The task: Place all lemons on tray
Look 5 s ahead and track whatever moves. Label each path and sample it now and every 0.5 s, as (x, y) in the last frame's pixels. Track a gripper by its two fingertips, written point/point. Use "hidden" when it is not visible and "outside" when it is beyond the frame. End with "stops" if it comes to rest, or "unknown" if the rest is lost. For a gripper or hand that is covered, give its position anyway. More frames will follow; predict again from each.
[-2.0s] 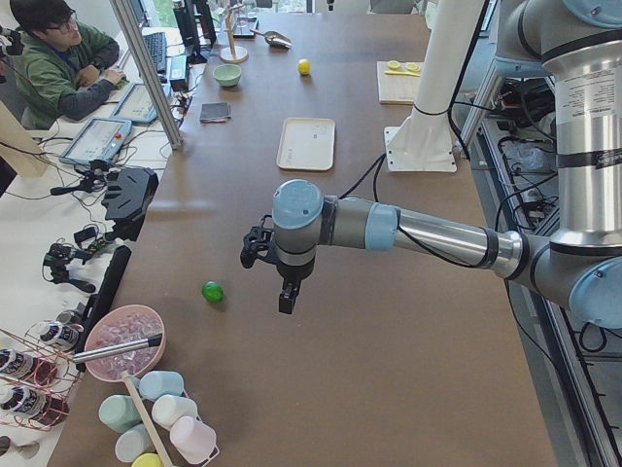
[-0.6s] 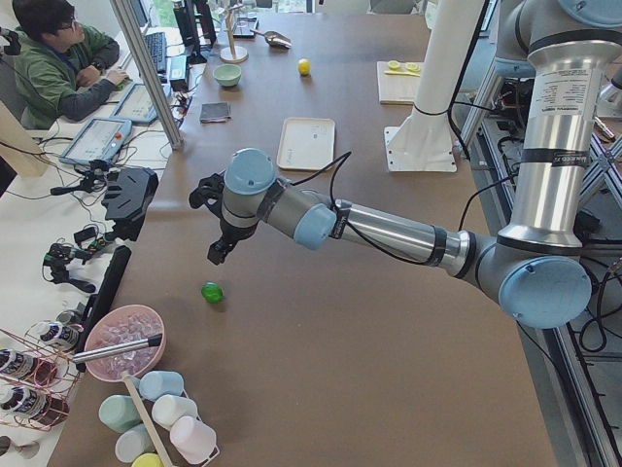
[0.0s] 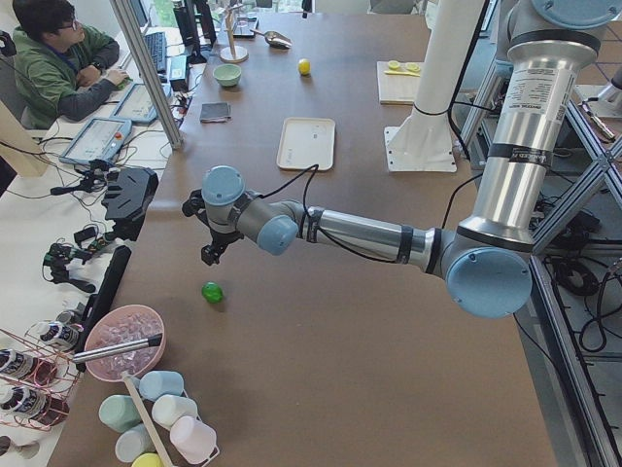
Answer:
green lemon: (212, 292) (212, 292) (212, 292) (213, 293) (212, 283) (212, 271) (224, 237) (244, 189) hidden hidden hidden
robot's left gripper: (216, 261)/(239, 239) (205, 282)/(227, 263) (198, 288)/(220, 272) (200, 297)/(221, 281) (205, 302)/(223, 287) (207, 290)/(218, 281) (212, 248)/(221, 238) (250, 196)/(256, 185) (279, 165)/(283, 154) (298, 155)/(302, 142) (285, 162)/(293, 142)
robot's right gripper: (303, 19)/(302, 11) (296, 37)/(297, 28) stops

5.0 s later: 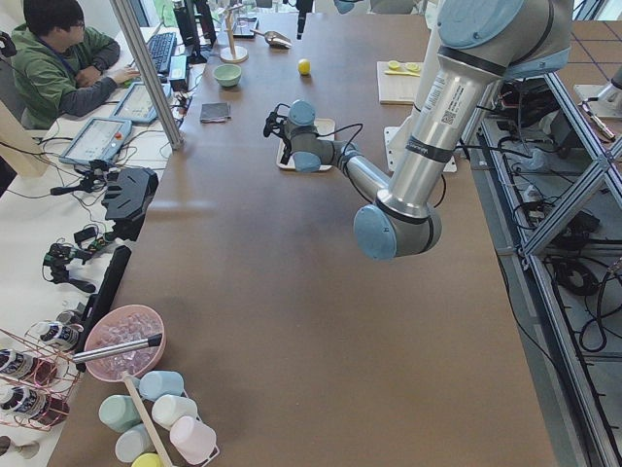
yellow lemon: (304, 67) (304, 67) (304, 67) (304, 67) (304, 67) (304, 68) (306, 81) (307, 94) (310, 105) (313, 114) (316, 123)
robot's left gripper: (282, 163)/(291, 143) (270, 175)/(280, 154) stops
robot's right gripper: (298, 40)/(298, 31) (296, 41)/(303, 33) (296, 51)/(306, 44) (295, 64)/(307, 57) (295, 69)/(308, 63) (295, 71)/(305, 65) (290, 76)/(299, 70) (296, 96)/(302, 88) (307, 115)/(311, 105) (309, 120)/(313, 110) (297, 98)/(302, 88)

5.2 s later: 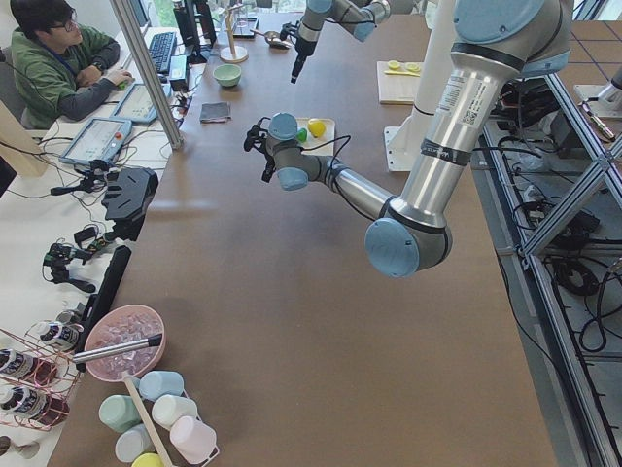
robot's left gripper: (267, 179)/(278, 158) (258, 185)/(270, 165) (227, 203)/(248, 188) (210, 244)/(237, 223) (226, 309)/(251, 282) (239, 348)/(257, 314) (260, 352)/(271, 315) (280, 336)/(284, 299) (277, 329)/(283, 293) (279, 331)/(286, 294) (283, 335)/(293, 300)
robot's right gripper: (292, 82)/(296, 72) (287, 44)/(286, 33) (302, 19)/(298, 9) (321, 3)/outside (333, 0)/outside (335, 2)/outside (333, 2)/outside (331, 8)/(330, 0) stops

